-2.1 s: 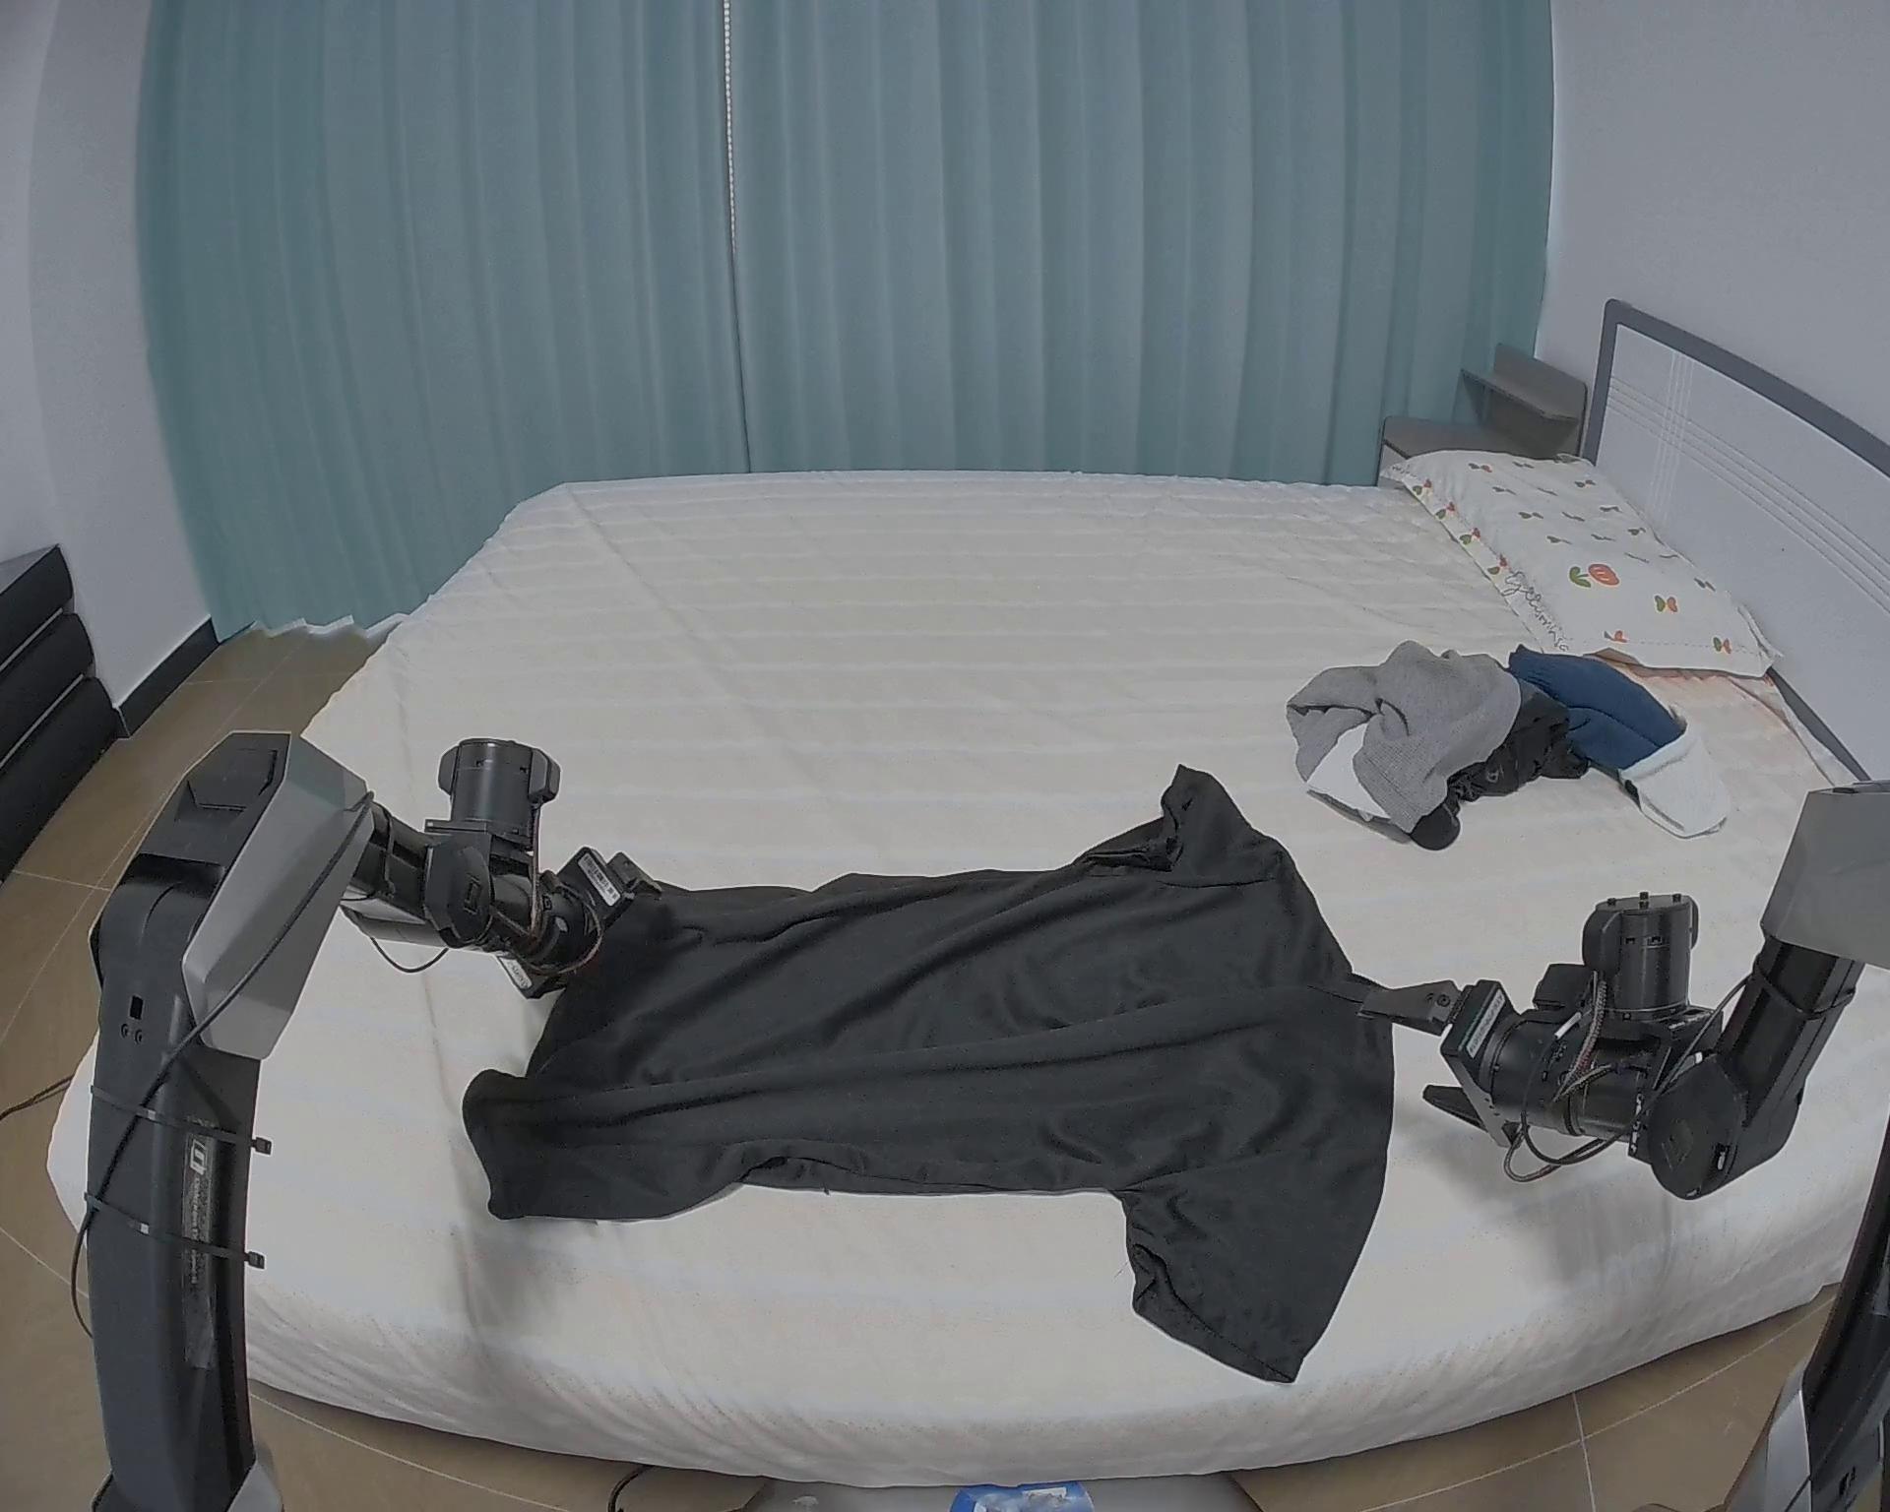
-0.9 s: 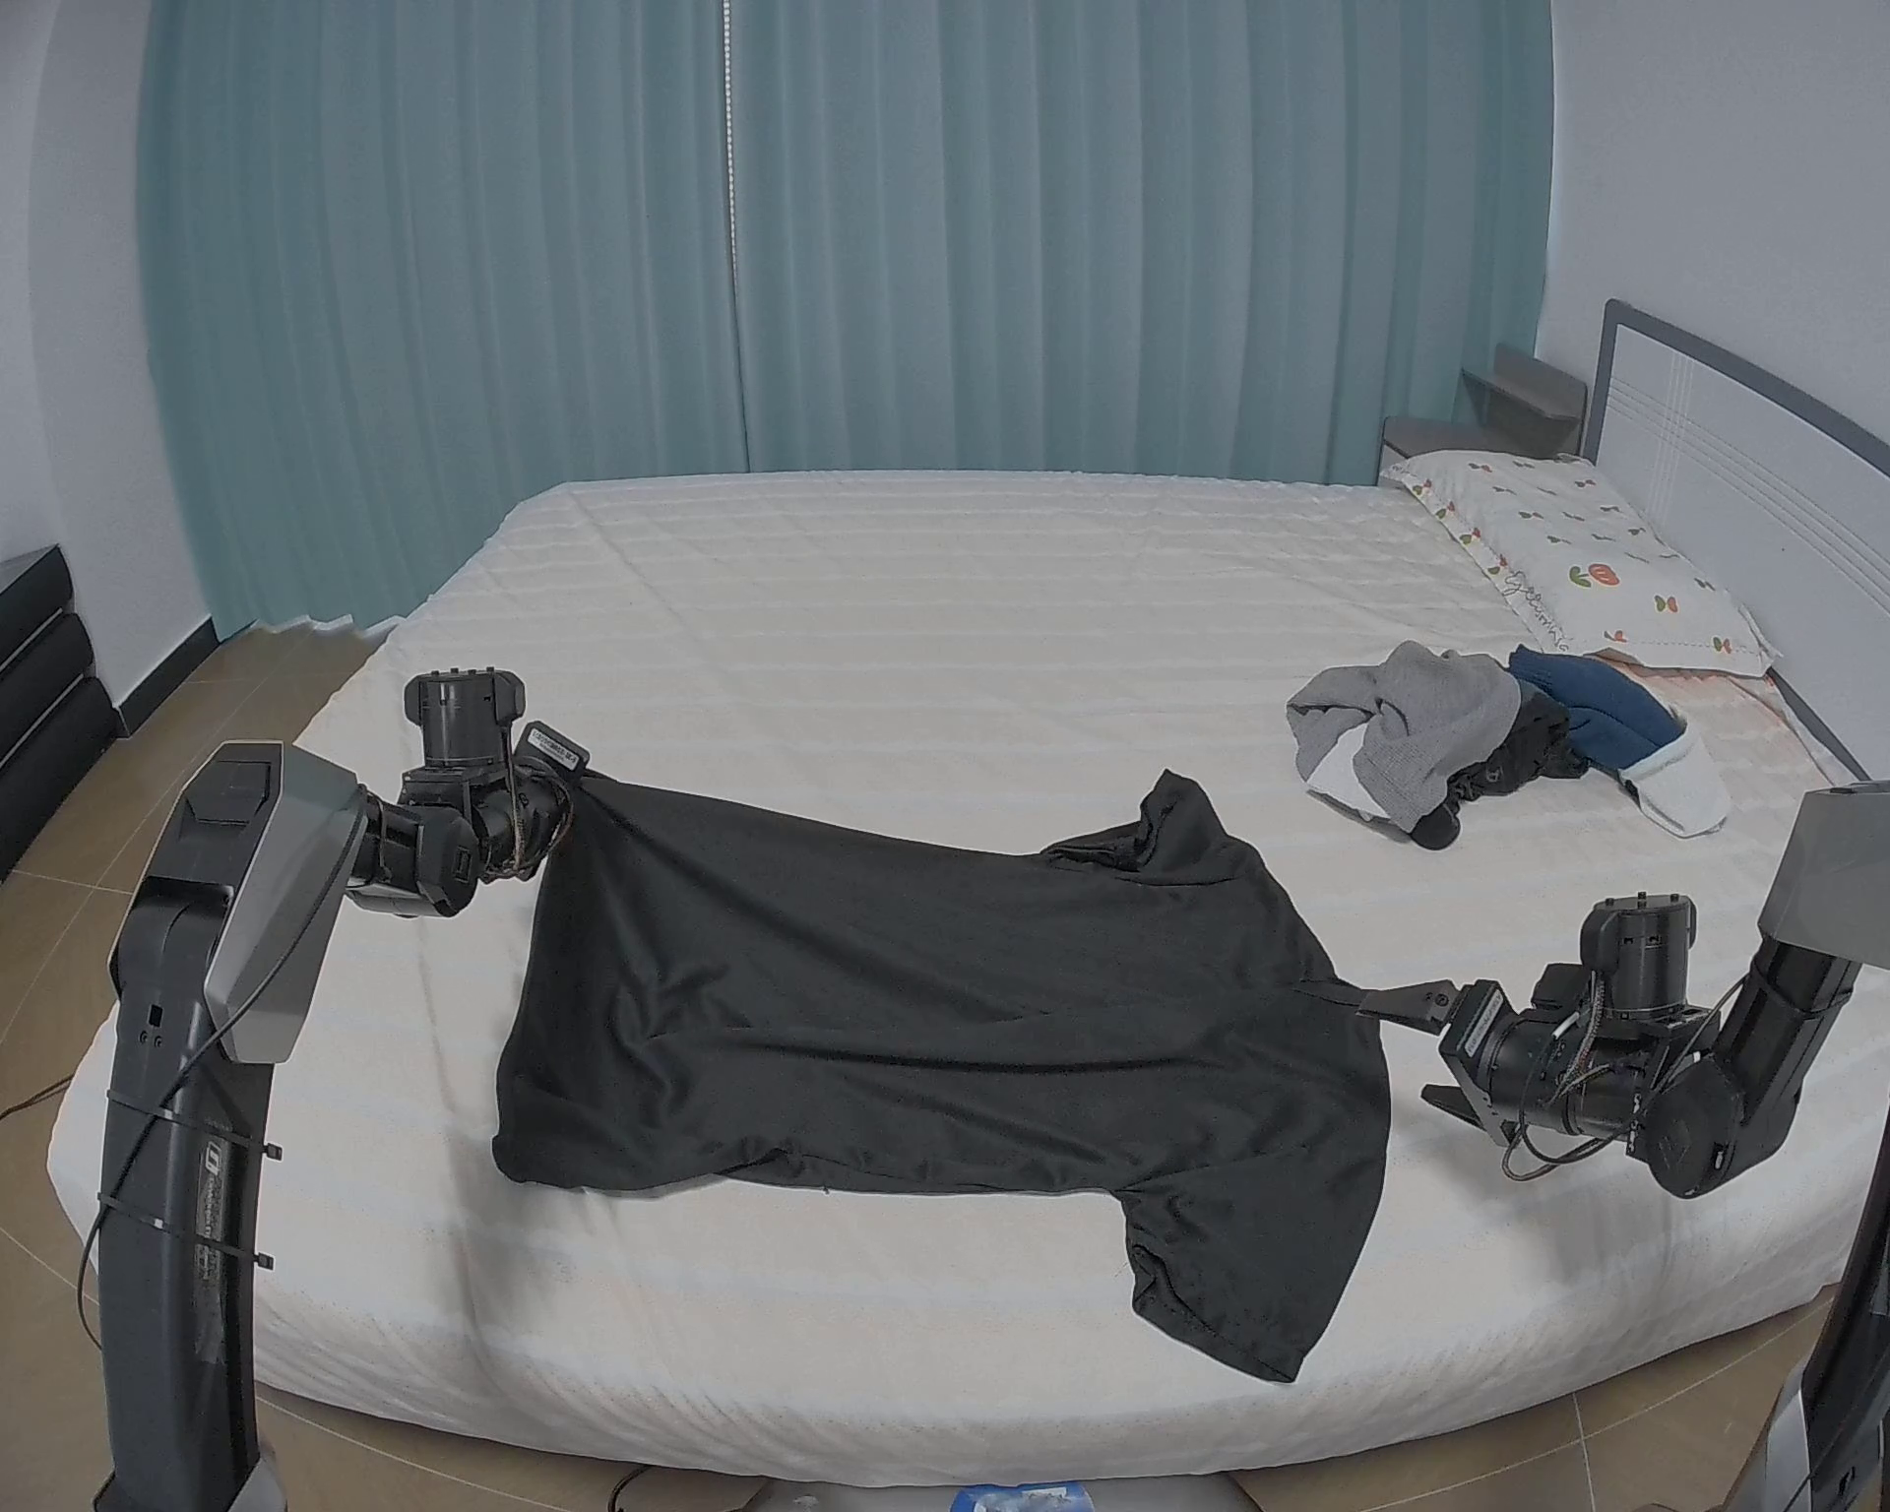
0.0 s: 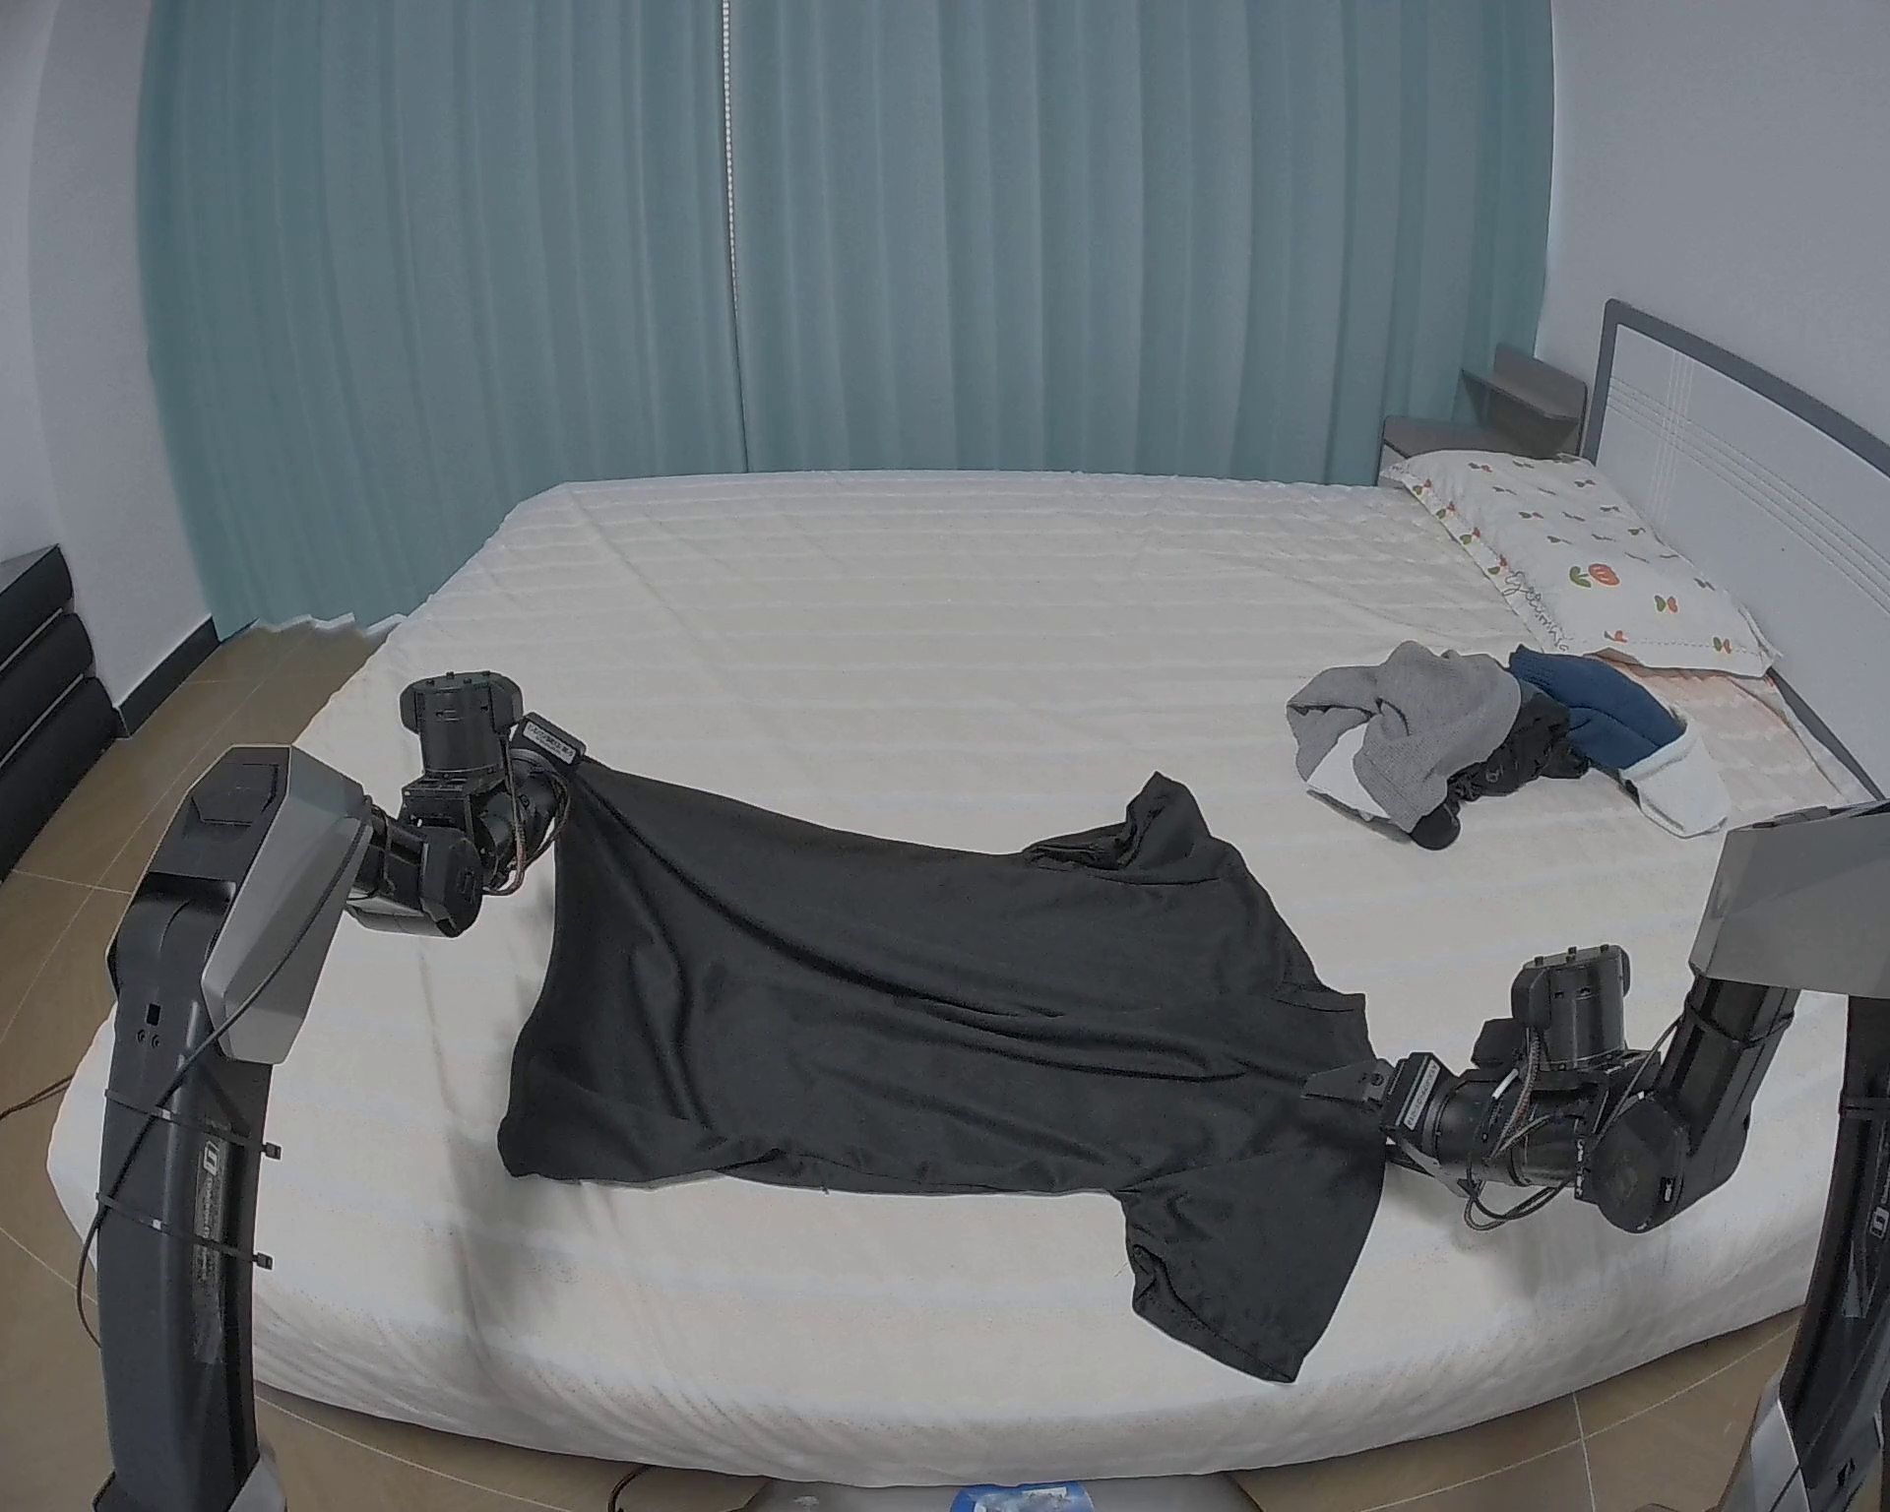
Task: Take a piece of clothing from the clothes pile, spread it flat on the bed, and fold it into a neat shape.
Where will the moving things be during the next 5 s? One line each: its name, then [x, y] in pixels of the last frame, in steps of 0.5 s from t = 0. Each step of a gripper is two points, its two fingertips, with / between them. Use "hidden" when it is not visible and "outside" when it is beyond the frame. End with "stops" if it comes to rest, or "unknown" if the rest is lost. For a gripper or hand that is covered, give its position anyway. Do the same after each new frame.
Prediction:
black T-shirt: [966, 1022] [963, 1019] [951, 986] [954, 985] [957, 984] [959, 988] [960, 989] [960, 989] [954, 990] stops
robot's left gripper: [558, 771]/[561, 765] [558, 772]/[561, 766] [540, 750]/[544, 744] [521, 726]/[524, 720] [543, 794]/[557, 775] [500, 885]/[559, 796] [513, 1034]/[577, 932] [541, 1123]/[618, 1024] [547, 1145]/[630, 1053] [573, 1119]/[579, 1113] [473, 1107]/[479, 1101]
robot's right gripper: [1316, 1075]/[1393, 1137] [1362, 1037]/[1366, 1040] [1368, 976]/[1372, 980] [1384, 954]/[1388, 958] [1385, 977]/[1388, 981] [1384, 992]/[1388, 996] [1389, 1002]/[1392, 1006] stops

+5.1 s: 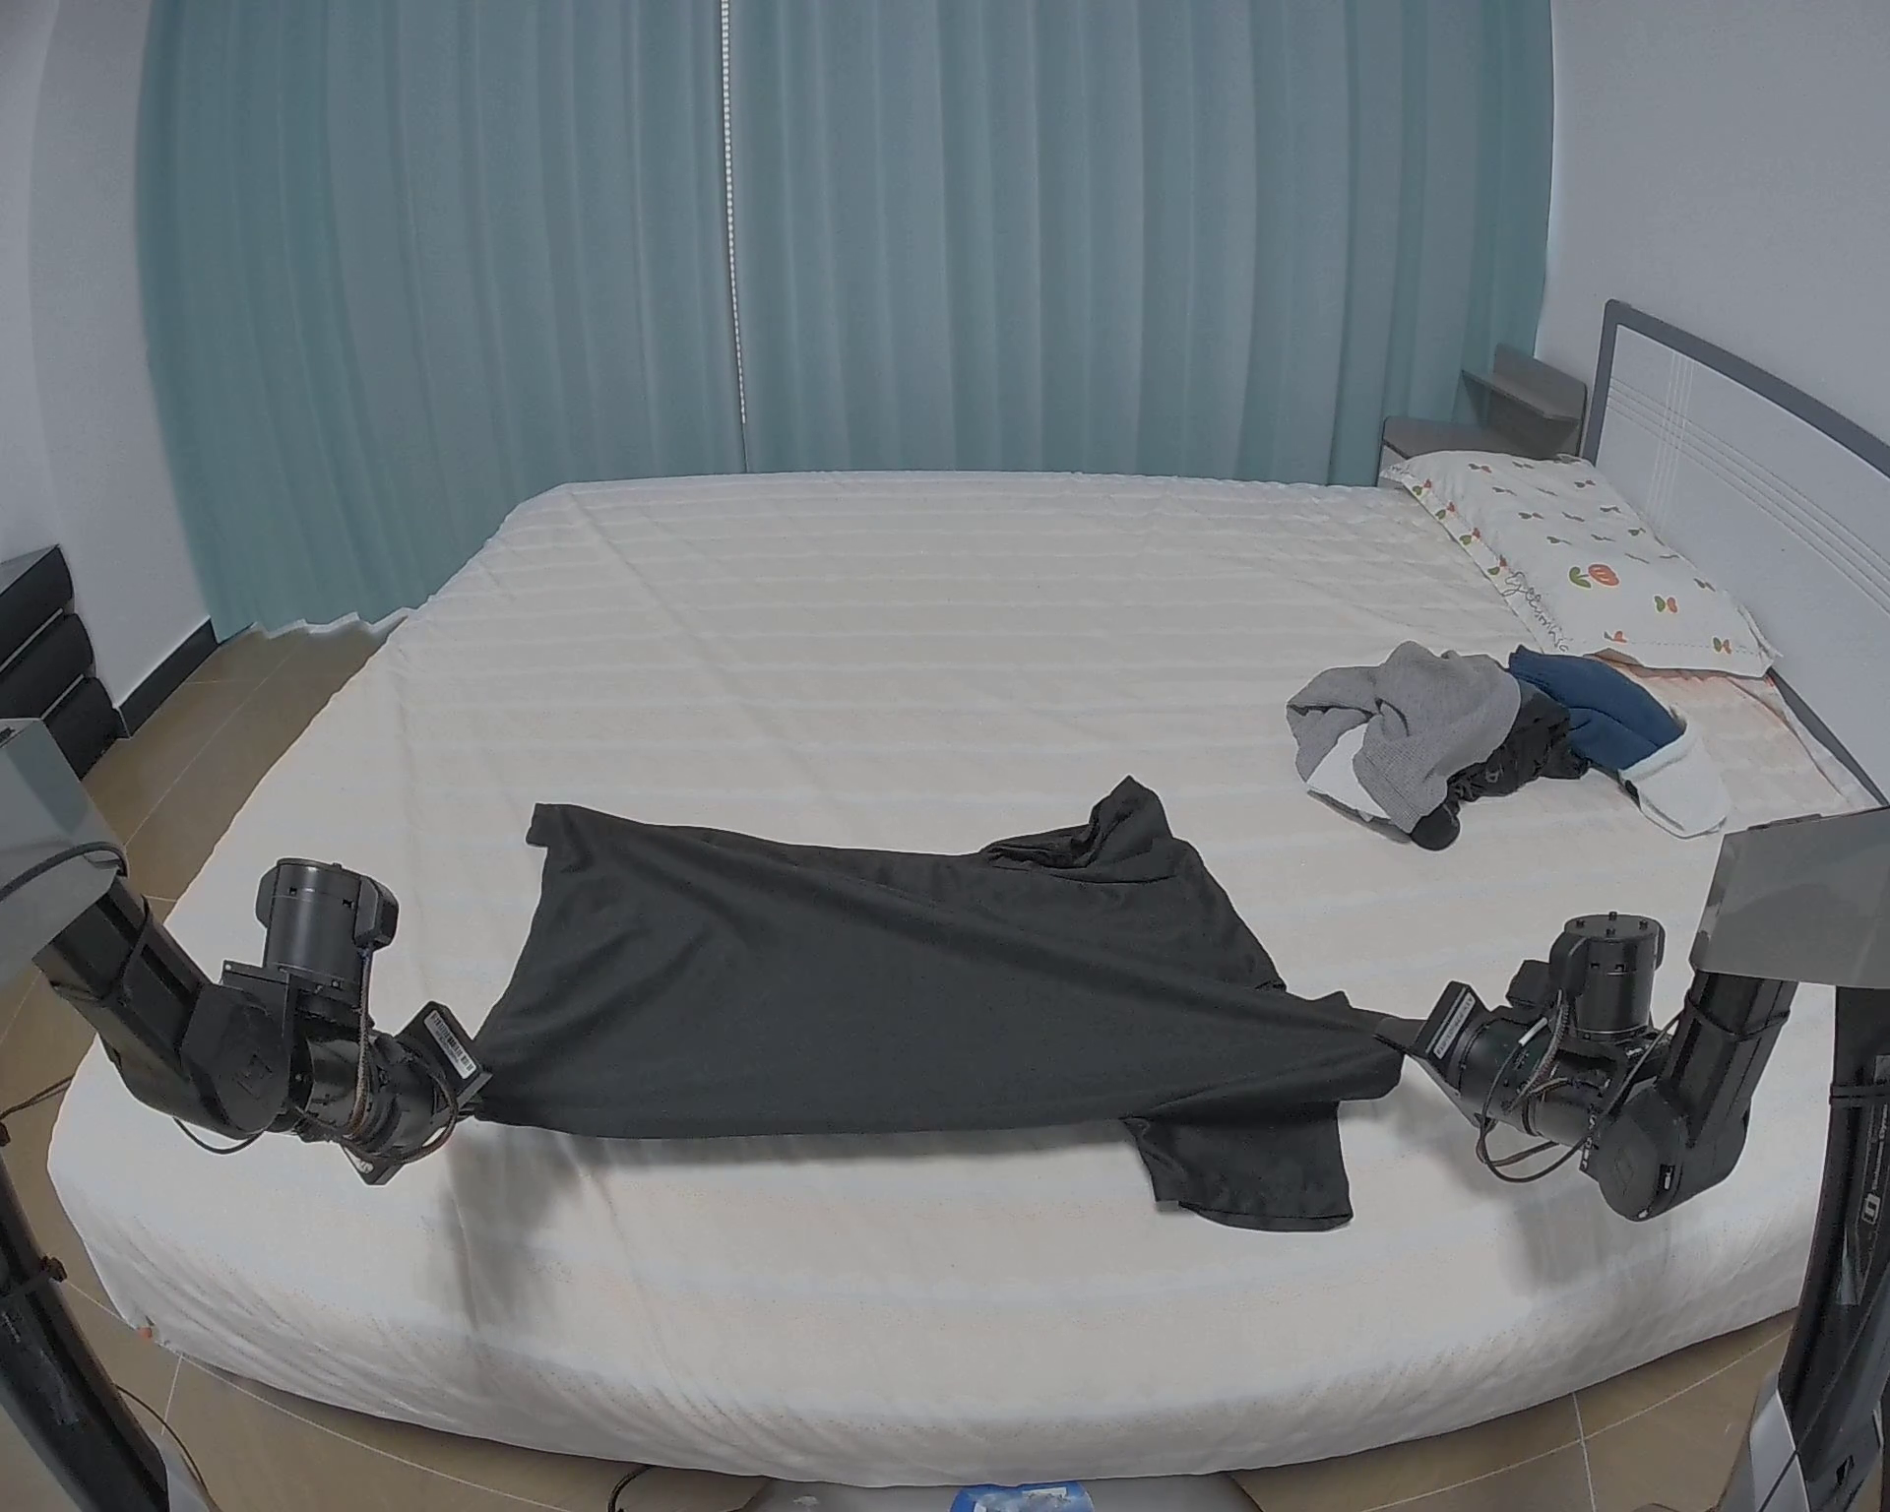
black T-shirt: [939, 992] [939, 992] [930, 1001] [930, 1001] [930, 1001] [930, 1007] [912, 1054] [895, 1107] [886, 1128] [877, 1149] [877, 1149]
robot's left gripper: [466, 1111]/[472, 1105] [473, 1101]/[479, 1095] [480, 1120]/[486, 1114] [480, 1127]/[486, 1121] [478, 1130]/[483, 1124] [457, 1128]/[463, 1121] [378, 1171]/[384, 1165] [337, 1254]/[343, 1249] [326, 1325]/[332, 1322] [298, 1345]/[383, 1310] [297, 1314]/[389, 1257]
robot's right gripper: [1392, 1020]/[1395, 1024] [1376, 987]/[1379, 990] [1337, 971]/[1401, 1028] [1338, 1081]/[1406, 1135] [1278, 1149]/[1354, 1190] [1346, 1206]/[1351, 1208] [1361, 1299]/[1366, 1301] [1343, 1415]/[1349, 1415] [1352, 1470]/[1359, 1469] [1297, 1421]/[1403, 1411] [1271, 1289]/[1373, 1300]

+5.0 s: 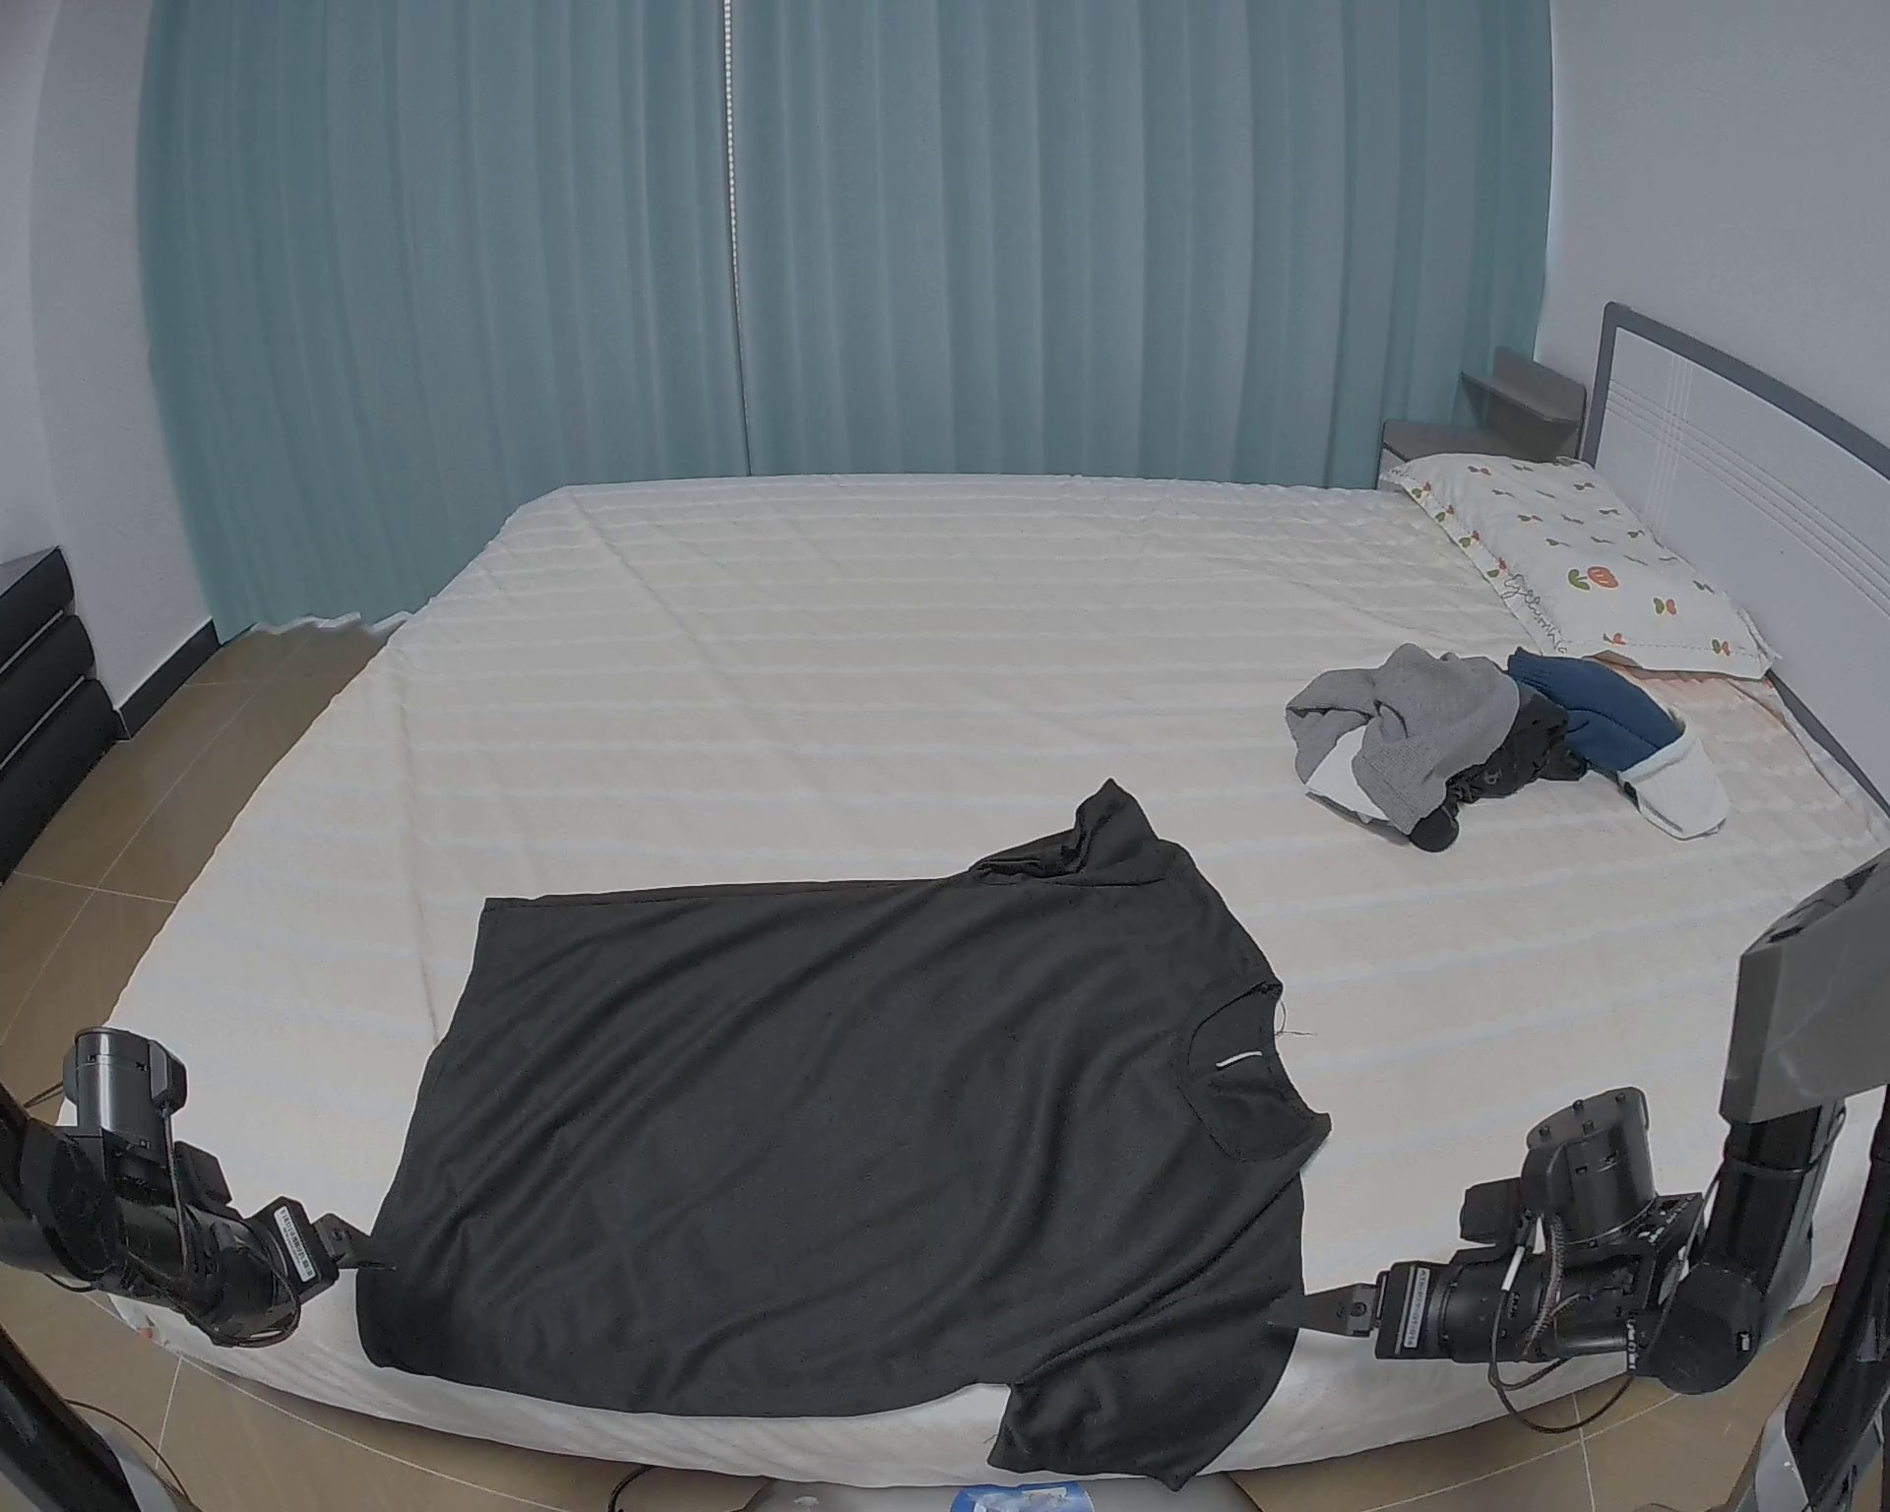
black T-shirt: [877, 1149] [877, 1149] [886, 1153] [892, 1155] [906, 1158] [943, 1168] [971, 1179] [969, 1196] [969, 1184] [966, 1140] [992, 1143]
robot's left gripper: [297, 1314]/[389, 1257] [300, 1305]/[387, 1241] [301, 1310]/[387, 1246] [308, 1301]/[391, 1235] [311, 1292]/[388, 1215] [309, 1285]/[384, 1207] [314, 1262]/[379, 1168] [328, 1280]/[396, 1188] [338, 1304]/[410, 1220] stops
robot's right gripper: [1271, 1289]/[1373, 1300] [1291, 1274]/[1304, 1276] [1343, 1330]/[1349, 1331] [1311, 1352]/[1377, 1351] [1369, 1228]/[1458, 1256] [1400, 1178]/[1473, 1233] [1399, 1177]/[1469, 1236] stops

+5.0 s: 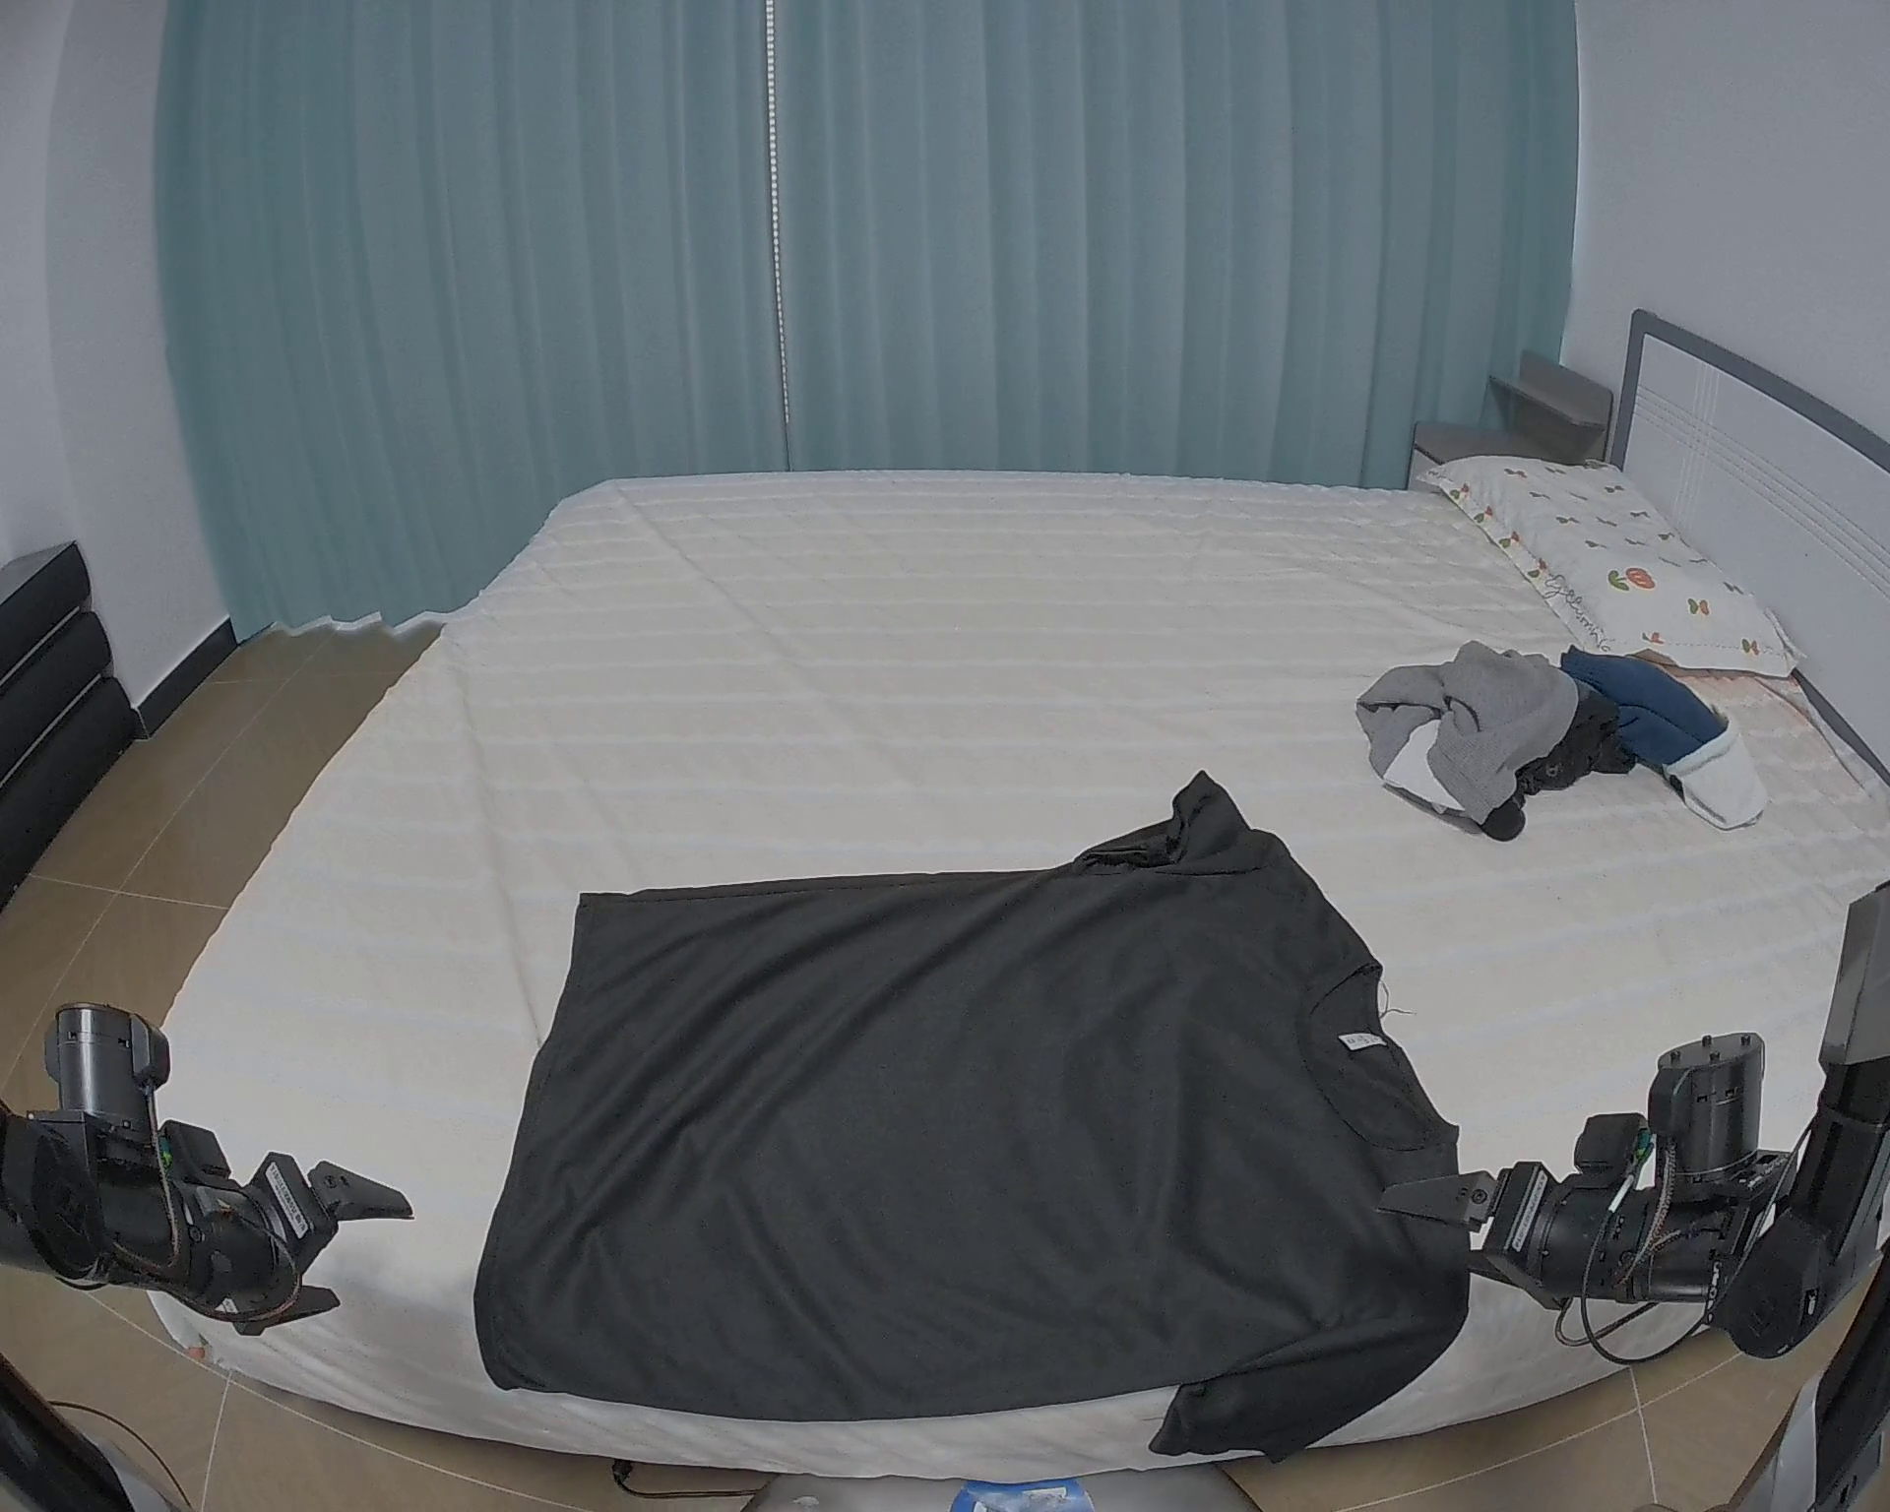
black T-shirt: [992, 1143] [1023, 1166] [1054, 1189] [1060, 1193] [1060, 1193] [1060, 1193] [1053, 1181] [1034, 1163] stops
robot's left gripper: [336, 1296]/[407, 1209] [344, 1267]/[409, 1167] [421, 1134]/[490, 1022] [539, 1019]/[615, 915] [604, 961]/[679, 871] [625, 975]/[688, 903] [630, 894]/[634, 889] [602, 851]/[606, 846] [570, 897]/[630, 822] [533, 960]/[603, 866] [531, 1023]/[594, 916]
robot's right gripper: [1390, 1187]/[1460, 1245] [1386, 1189]/[1457, 1246] [1384, 1189]/[1455, 1247] [1384, 1189]/[1455, 1248] [1382, 1196]/[1455, 1252] [1381, 1186]/[1452, 1244] [1383, 1184]/[1453, 1242] [1384, 1176]/[1453, 1235] [1386, 1142]/[1454, 1202] [1334, 979]/[1408, 1049] [1241, 801]/[1325, 878]

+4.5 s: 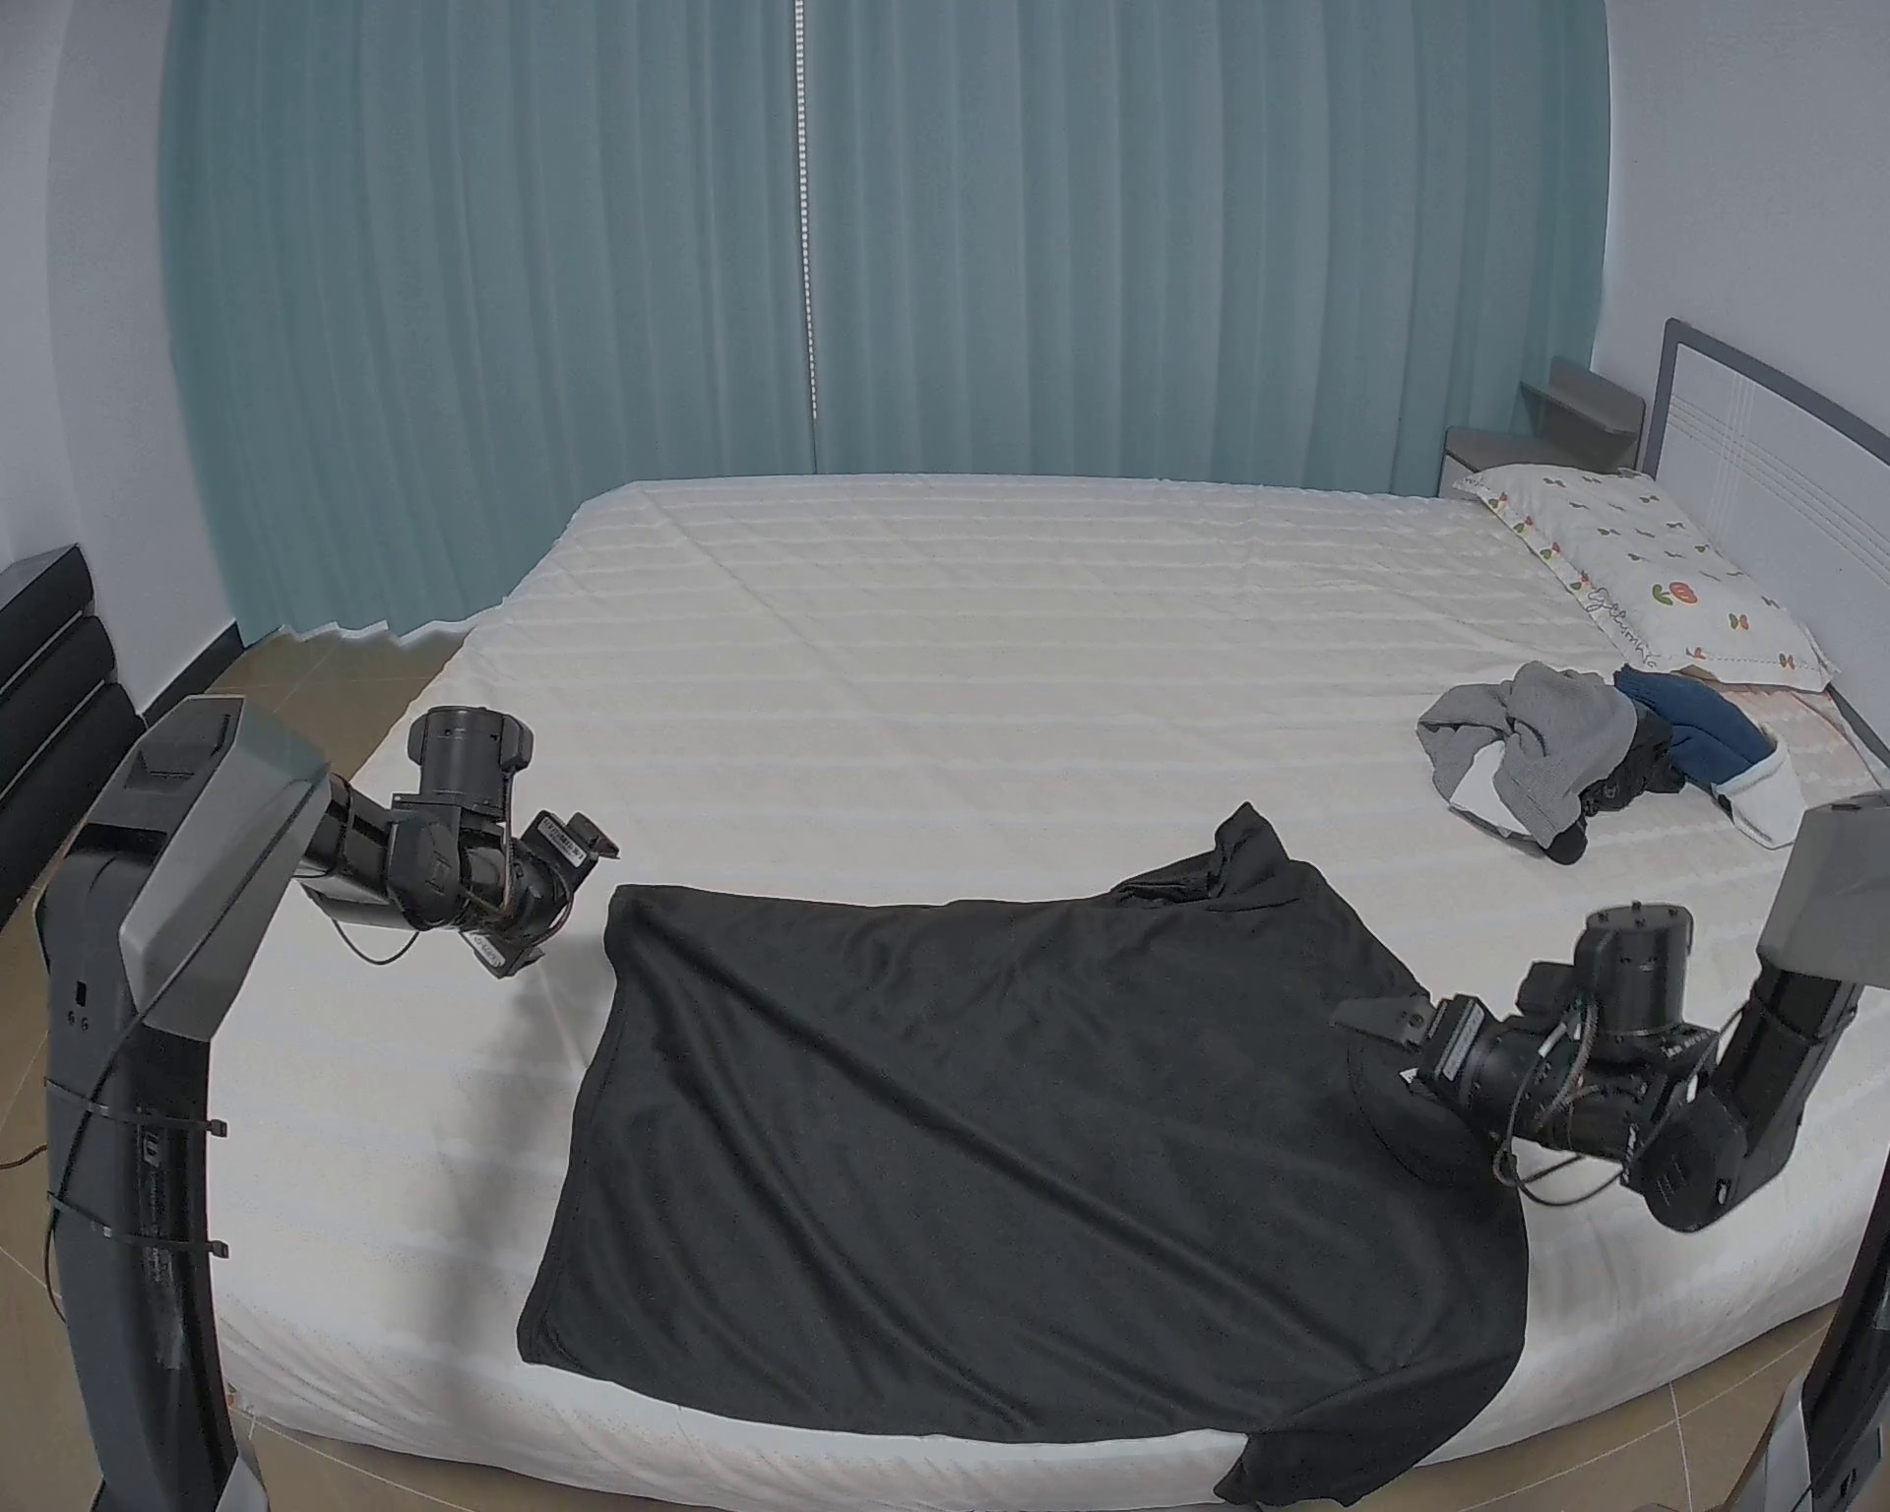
robot's left gripper: [533, 960]/[603, 866] [531, 1023]/[594, 916] [529, 1061]/[590, 953] [531, 1067]/[592, 959] [532, 1068]/[593, 960] [536, 1041]/[597, 933] [552, 945]/[611, 841] [592, 916]/[651, 819] [594, 938]/[655, 845] [604, 947]/[671, 860] [619, 944]/[687, 858]
robot's right gripper: [1334, 979]/[1408, 1049] [1241, 801]/[1325, 878] [1221, 807]/[1307, 877] [1255, 806]/[1341, 868] [1262, 825]/[1345, 884] [1310, 856]/[1314, 859] [1330, 827]/[1337, 834] [1281, 825]/[1352, 892] [1310, 860]/[1316, 865] [1329, 807]/[1333, 810] [1338, 805]/[1341, 808]

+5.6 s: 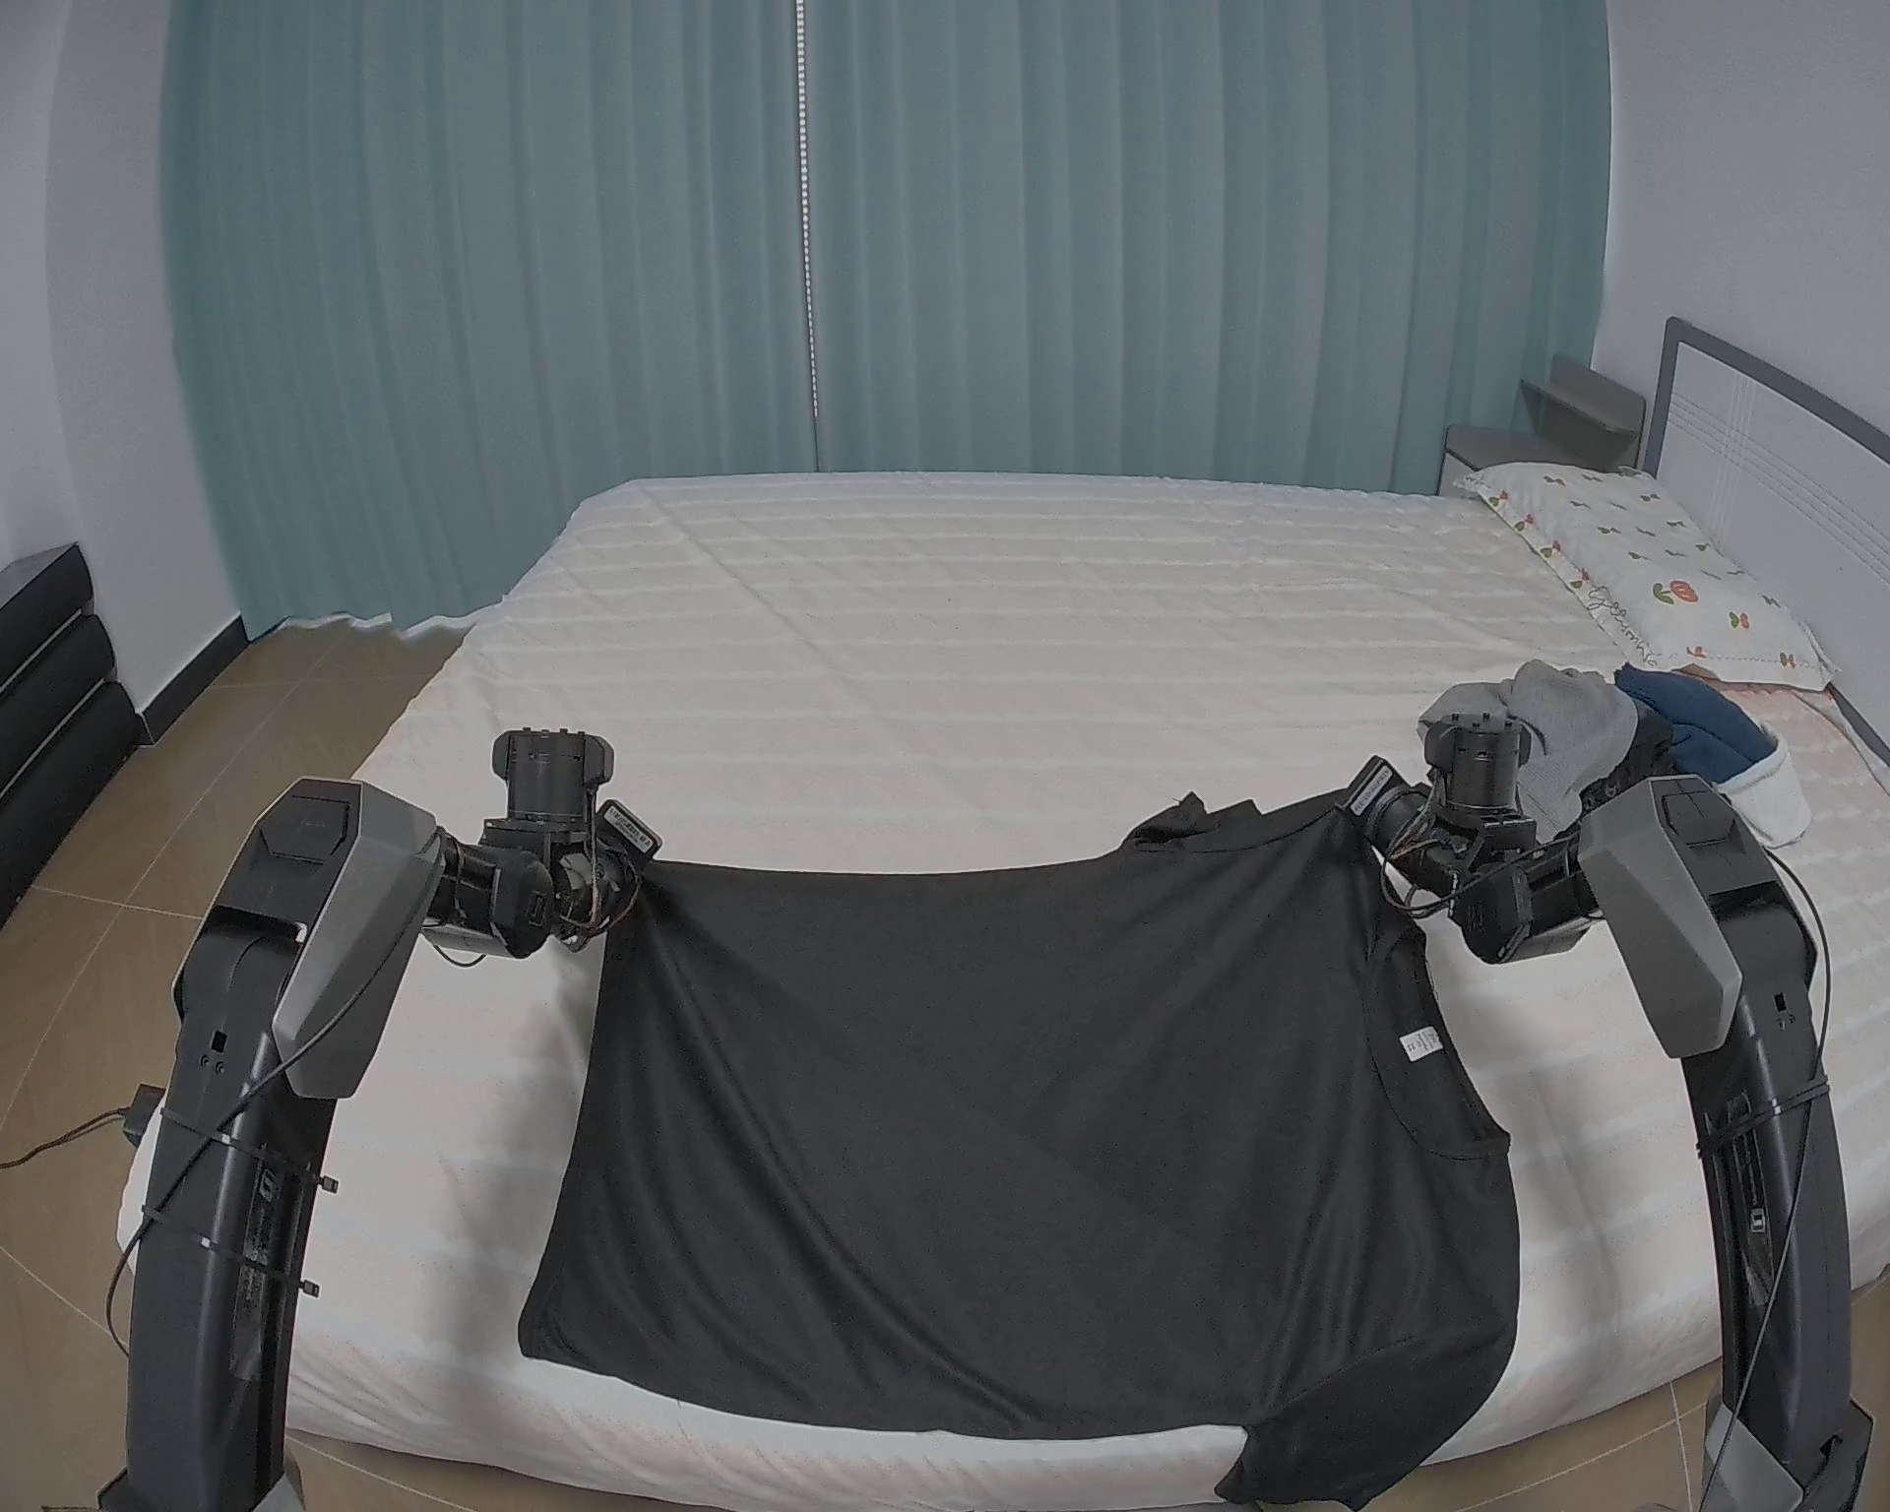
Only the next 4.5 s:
black T-shirt: [1036, 1140] [1043, 1101] [1039, 1107] [1036, 1122] [1036, 1122] [1036, 1112] [1037, 1064] [1028, 1038] [983, 1044] [981, 1050]
robot's left gripper: [618, 870]/[622, 865] [615, 859]/[619, 854] [621, 858]/[624, 853] [585, 907]/[649, 818] [531, 944]/[600, 846] [484, 1132]/[558, 1026] [472, 1198]/[542, 1091] [479, 1203]/[548, 1093] [488, 1209]/[560, 1100] [491, 1212]/[564, 1104]
robot's right gripper: [1363, 781]/[1367, 784] [1377, 731]/[1380, 735] [1360, 759]/[1365, 765] [1327, 772]/[1395, 834] [1371, 848]/[1445, 915] [1410, 990]/[1486, 1063] [1420, 1100]/[1491, 1170] [1426, 1092]/[1495, 1162] [1421, 1114]/[1491, 1183] [1396, 1113]/[1465, 1178]

